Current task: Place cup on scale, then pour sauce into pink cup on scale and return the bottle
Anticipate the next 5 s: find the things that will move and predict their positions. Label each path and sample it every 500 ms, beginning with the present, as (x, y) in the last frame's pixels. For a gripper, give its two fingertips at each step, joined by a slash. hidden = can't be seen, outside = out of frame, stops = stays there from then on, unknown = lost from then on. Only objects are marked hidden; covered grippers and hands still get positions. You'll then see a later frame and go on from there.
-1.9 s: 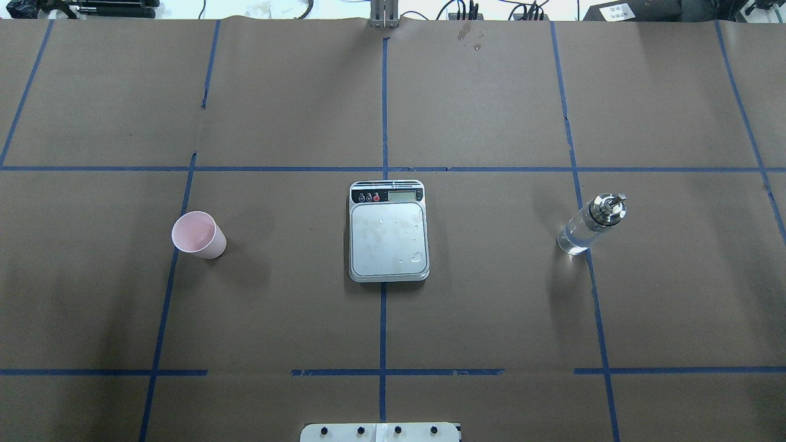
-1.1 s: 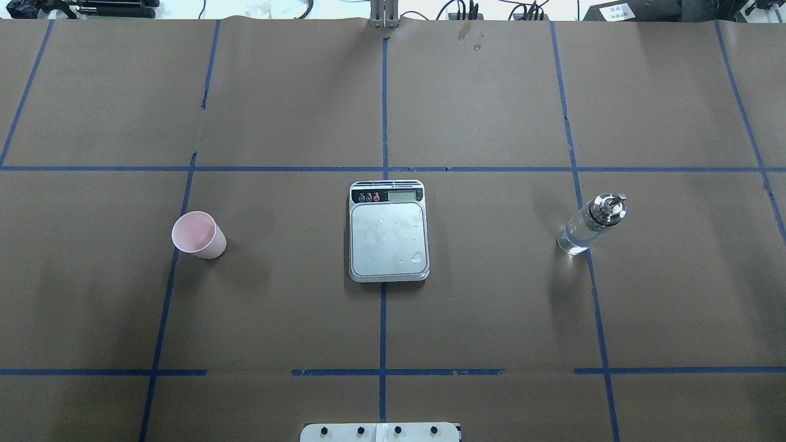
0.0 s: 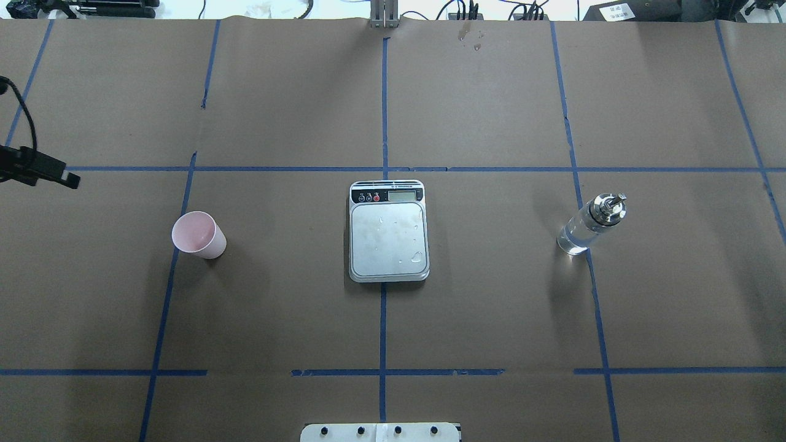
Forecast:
pink cup: (199, 235) (199, 235) (199, 235) (199, 235) (241, 229) (303, 221) (366, 213) (382, 220) (390, 223) stops
robot's left gripper: (42, 181)/(81, 184) (137, 206)/(178, 205) (155, 223)/(196, 222) (165, 234)/(195, 233) (183, 232)/(185, 232) (253, 214)/(254, 213) (345, 214)/(347, 213) (364, 227)/(365, 227) (367, 228)/(373, 227) (348, 226)/(382, 217) (336, 216)/(370, 207)
robot's right gripper: outside outside outside outside outside outside (773, 183)/outside (759, 186)/outside (759, 188)/outside (733, 196)/(762, 186) (656, 234)/(686, 222)

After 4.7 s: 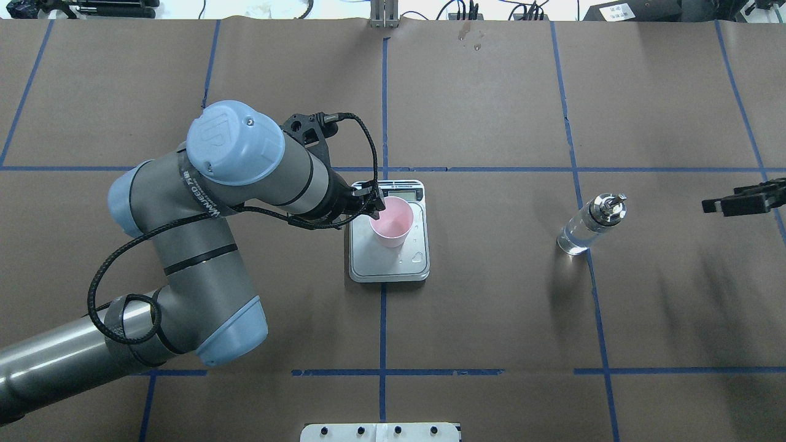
robot's left gripper: (342, 223)/(376, 214) (331, 209)/(365, 200) (301, 177)/(335, 169) (271, 163)/(306, 156) (209, 158)/(256, 155) (199, 163)/(246, 160) stops
robot's right gripper: (705, 208)/(735, 196) (624, 254)/(656, 241) (580, 272)/(620, 260) (581, 259)/(626, 254) (572, 254)/(616, 252) (565, 243)/(608, 243) (562, 233)/(605, 233) (565, 225)/(610, 225) (566, 220)/(611, 219) (561, 218)/(604, 217) (565, 213)/(598, 208)

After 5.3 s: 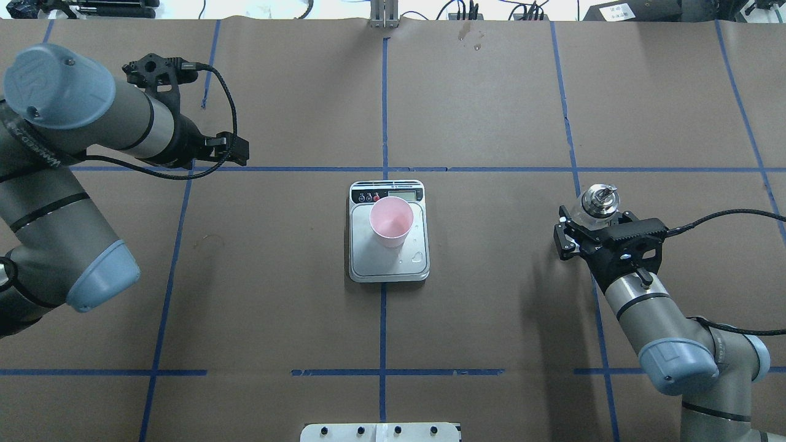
clear glass bottle with metal spout: (586, 219) (549, 208) (501, 194) (495, 193) (488, 192) (484, 194) (485, 189) (484, 189) (483, 189) (483, 185) (484, 180)
robot's right gripper: (562, 209)/(595, 202) (526, 201)/(561, 192) (489, 192)/(523, 179) (494, 191)/(521, 172) (481, 191)/(502, 170) (477, 193)/(495, 172) (482, 189)/(493, 166) (484, 188)/(490, 164) (483, 189)/(485, 165) (485, 186)/(481, 161) (486, 182)/(480, 157)

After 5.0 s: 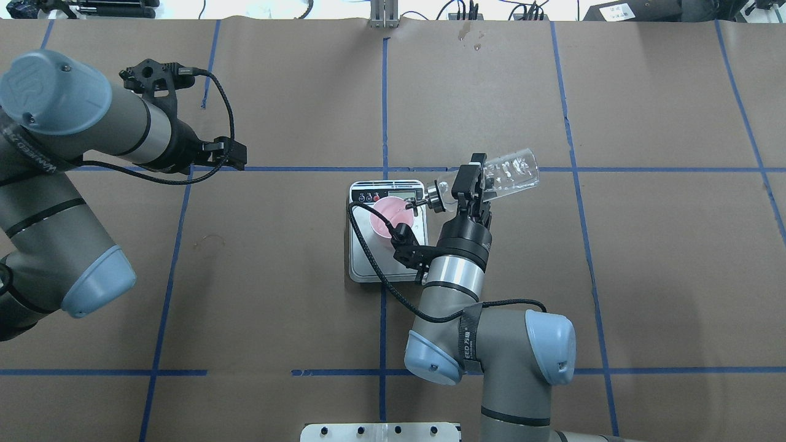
clear glass bottle with metal spout: (484, 180) (484, 179) (484, 178) (484, 175) (487, 173) (490, 177) (485, 189) (477, 203) (498, 212) (538, 220) (574, 228)
robot's right gripper: (486, 182)/(480, 157) (486, 180)/(480, 156) (487, 178)/(480, 154) (486, 175)/(480, 150) (488, 174)/(483, 149) (489, 175)/(492, 150) (482, 186)/(499, 165) (464, 200)/(492, 186) (484, 203)/(519, 198) (536, 211)/(572, 212) (584, 220)/(619, 223)

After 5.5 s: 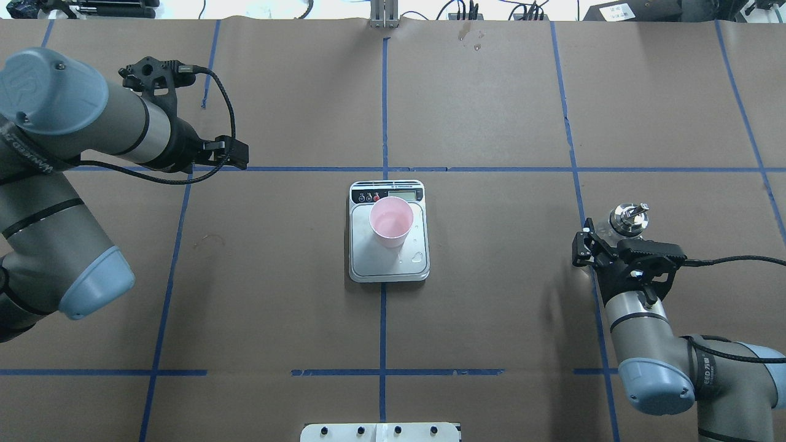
robot's right gripper: (589, 223)/(623, 227) (582, 223)/(615, 228) (579, 225)/(613, 230) (574, 229)/(610, 234) (567, 231)/(615, 238) (563, 233)/(611, 240) (569, 255)/(618, 259) (580, 283)/(630, 283) (617, 299)/(667, 298) (643, 308)/(691, 302) (689, 282)/(735, 274)

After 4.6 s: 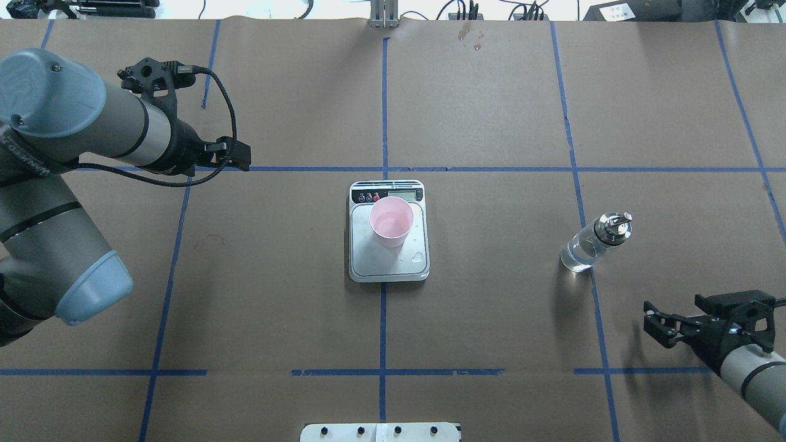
robot's left gripper: (196, 169)/(246, 165) (195, 169)/(244, 167) (163, 150)/(211, 158) (48, 102)/(93, 118) outside outside outside outside outside outside outside
robot's right gripper: (647, 306)/(695, 300) (697, 276)/(743, 268) (764, 214)/outside outside outside outside outside outside outside outside outside

